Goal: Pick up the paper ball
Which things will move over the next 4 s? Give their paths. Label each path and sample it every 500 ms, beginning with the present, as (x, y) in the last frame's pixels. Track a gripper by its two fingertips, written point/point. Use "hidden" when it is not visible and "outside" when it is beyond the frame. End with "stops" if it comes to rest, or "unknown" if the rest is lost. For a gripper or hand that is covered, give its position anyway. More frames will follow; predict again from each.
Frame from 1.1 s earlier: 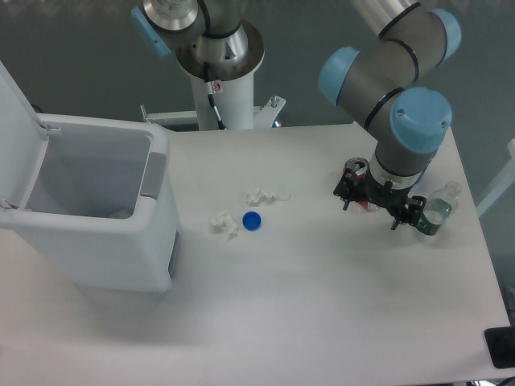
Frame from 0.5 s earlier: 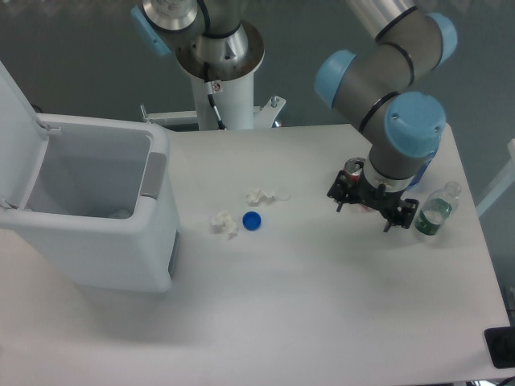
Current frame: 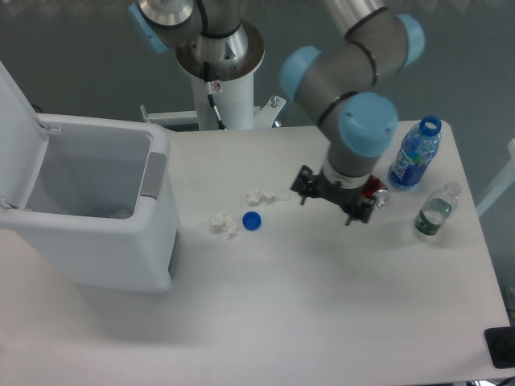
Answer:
crumpled white paper ball: (224, 224) (224, 224) (224, 224) (224, 224) (224, 224) (226, 226) (241, 231) (290, 238) (328, 234)
gripper: (349, 221)/(307, 202) (292, 223)/(253, 202) (258, 229)/(225, 207) (250, 233)/(218, 210) (245, 234)/(215, 212) (234, 228)/(226, 222) (238, 230)/(238, 230) (293, 240)/(293, 240) (334, 232)/(334, 232)

